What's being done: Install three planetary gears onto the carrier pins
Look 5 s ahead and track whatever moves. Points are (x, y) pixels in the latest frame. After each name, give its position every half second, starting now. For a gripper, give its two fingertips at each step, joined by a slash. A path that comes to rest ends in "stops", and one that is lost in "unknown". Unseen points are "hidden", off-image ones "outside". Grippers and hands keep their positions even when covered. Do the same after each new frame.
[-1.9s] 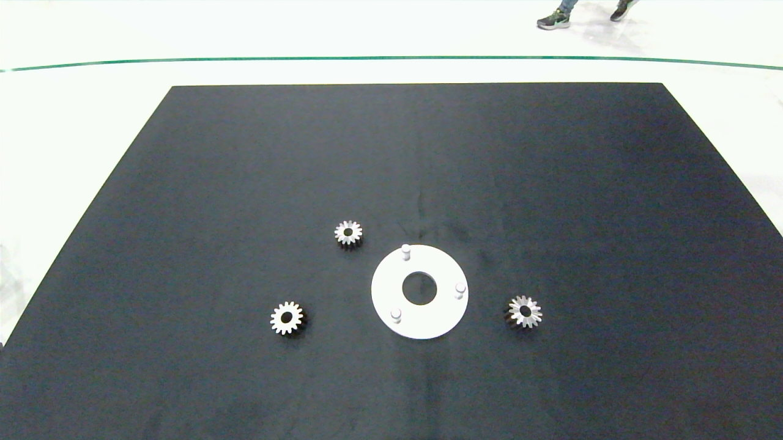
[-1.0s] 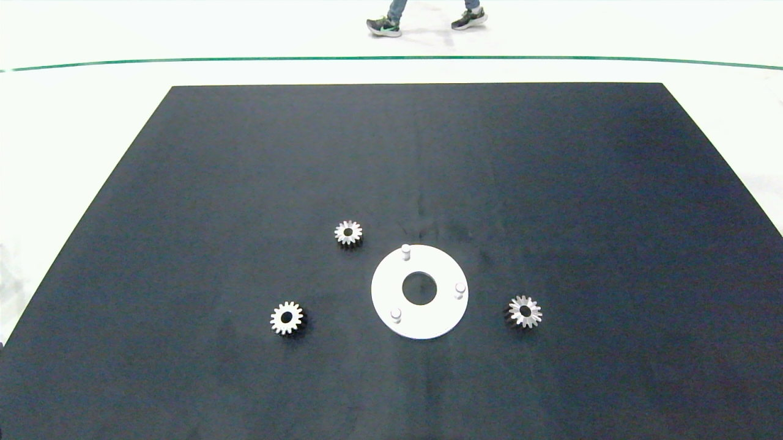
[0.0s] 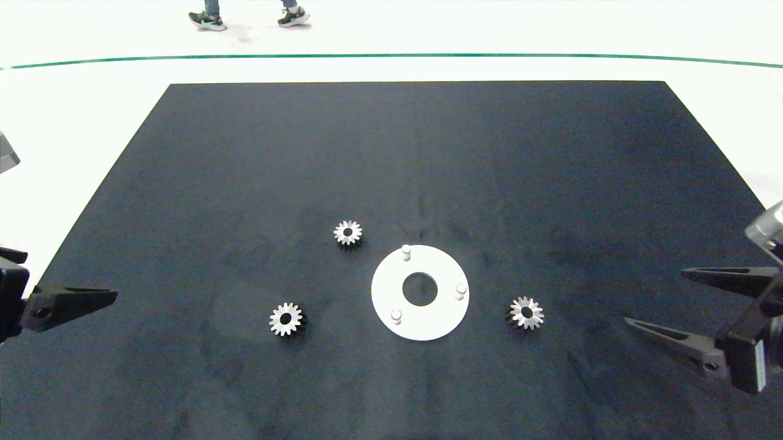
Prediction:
robot's left gripper: (17, 255)/(108, 291) outside/(93, 301) outside/(93, 302) outside/(89, 305) outside/(71, 309) outside/(62, 313) outside/(60, 314) stops
robot's right gripper: (631, 316)/(691, 270) (573, 338)/(619, 281) (546, 327)/(588, 273) (526, 332)/(565, 278) (512, 331)/(549, 277) (509, 335)/(545, 279) (505, 338)/(541, 283) (503, 336)/(537, 283) (508, 330)/(537, 286) (512, 326)/(536, 290) (515, 323)/(533, 296)

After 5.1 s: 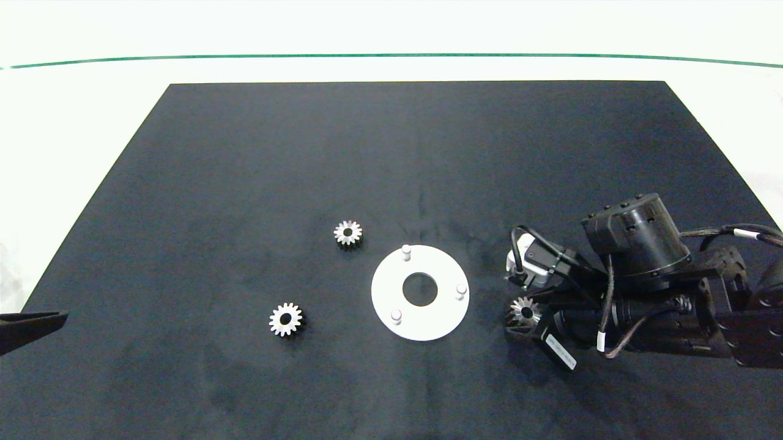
small silver gear: (524, 313) (524, 313) (525, 301) (509, 279) (485, 276) (476, 278) (469, 281) (462, 283) (461, 288) stops
robot's right gripper: (516, 322)/(533, 296) (518, 319)/(530, 301) (520, 307)/(528, 294) (509, 282)/(517, 269) (482, 279)/(490, 266) (469, 282)/(478, 269) (461, 284)/(470, 272) (458, 286)/(467, 273) (459, 288)/(467, 276) (445, 314)/(481, 257) (447, 313)/(484, 256)

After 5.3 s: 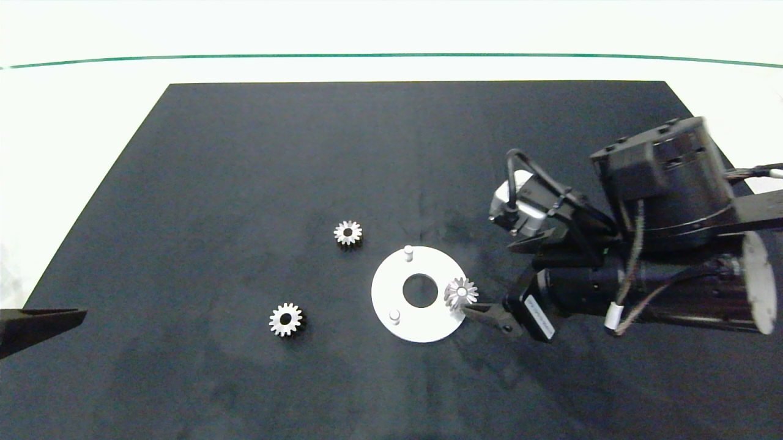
robot's left gripper: outside/(75, 312) outside/(86, 329) (37, 323)/(120, 370) (139, 322)/(209, 369) (189, 307)/(248, 355) (203, 306)/(259, 353) (222, 300)/(276, 345) (236, 301)/(288, 348) (249, 294)/(299, 340) stops
robot's right gripper: (470, 299)/(517, 244) (581, 313)/(644, 265) (616, 287)/(689, 243) (637, 281)/(713, 235) (649, 283)/(726, 234) (657, 286)/(734, 234) (657, 292)/(733, 238) (658, 293)/(735, 239) stops

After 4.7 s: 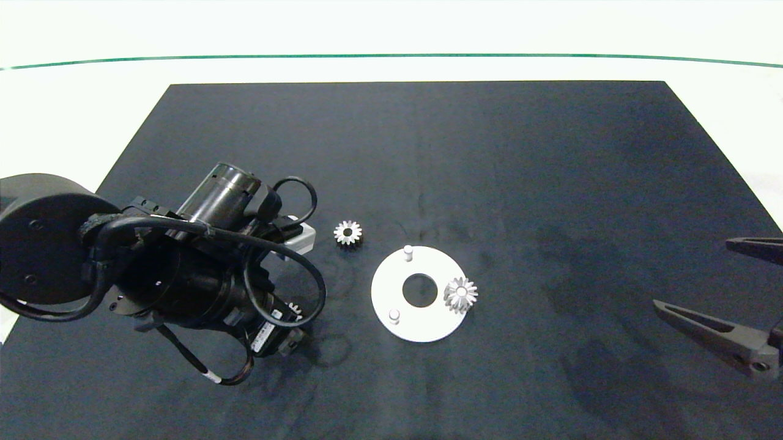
robot's left gripper: (254, 293)/(304, 338) (255, 296)/(305, 341) (259, 296)/(306, 338) (260, 301)/(299, 337) (268, 305)/(299, 335) (278, 308)/(302, 331) (282, 316)/(298, 331) (291, 313)/(300, 321) (321, 310)/(330, 320) (365, 291)/(374, 300) (379, 307)/(388, 317)
robot's right gripper: (661, 297)/(737, 241) (660, 300)/(735, 243) (658, 303)/(733, 245) (659, 303)/(734, 245) (659, 304)/(734, 245) (657, 305)/(731, 246) (653, 308)/(727, 249) (653, 308)/(727, 249) (664, 313)/(732, 247) (692, 312)/(757, 239) (694, 307)/(760, 235)

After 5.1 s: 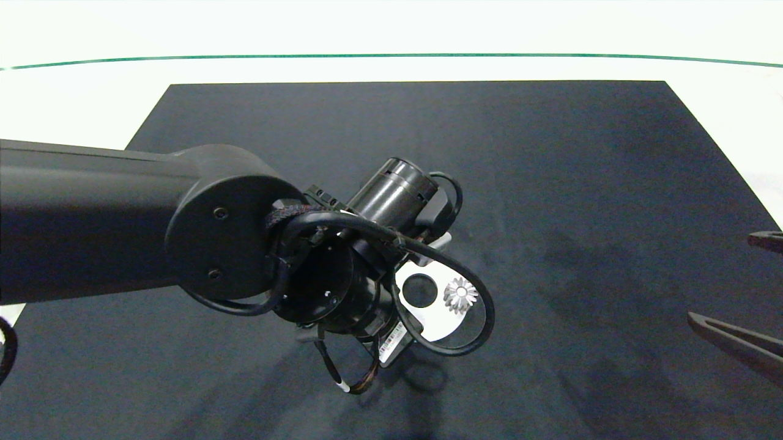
robot's left gripper: (380, 308)/(388, 318) (386, 306)/(394, 316) (363, 282)/(414, 339) (367, 283)/(421, 339) (331, 197)/(396, 228) (335, 199)/(394, 226) (318, 210)/(374, 234) (309, 218)/(363, 241) (313, 222)/(361, 243) (318, 225)/(357, 242) (326, 225)/(358, 238)

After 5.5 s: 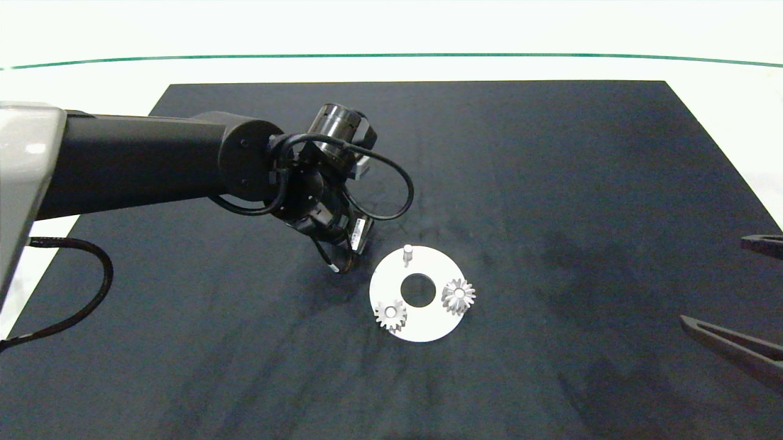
robot's left gripper: (330, 227)/(353, 237) (346, 223)/(362, 230) (384, 235)/(396, 242) (400, 233)/(412, 240) (403, 235)/(413, 242) (394, 238)/(404, 245) (391, 250)/(402, 257) (397, 246)/(408, 253) (400, 238)/(410, 246) (403, 240)/(414, 248) (406, 239)/(417, 247)

